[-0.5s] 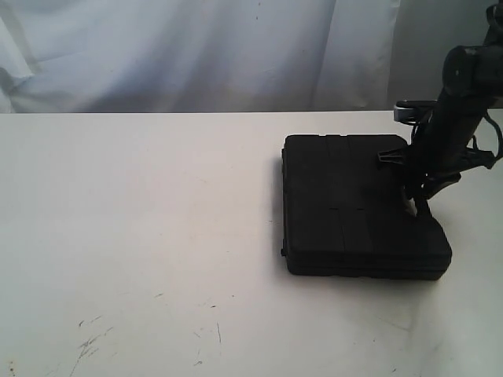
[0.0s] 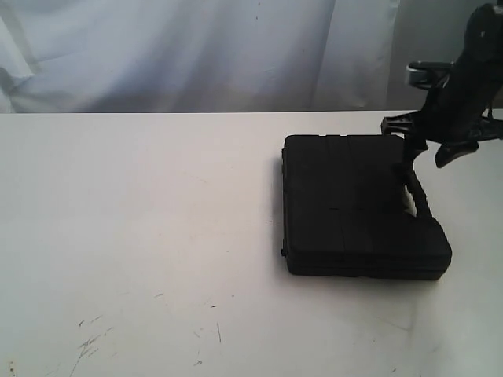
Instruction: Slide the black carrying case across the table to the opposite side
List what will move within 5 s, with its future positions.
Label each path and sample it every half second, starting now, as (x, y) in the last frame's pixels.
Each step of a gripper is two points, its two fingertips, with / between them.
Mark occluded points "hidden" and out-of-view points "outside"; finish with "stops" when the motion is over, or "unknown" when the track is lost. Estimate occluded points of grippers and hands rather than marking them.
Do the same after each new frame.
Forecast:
robot's right gripper: (401, 166)/(432, 167) (419, 100)/(419, 100) (440, 77)/(440, 77) (472, 85)/(472, 85) outside outside outside outside outside stops

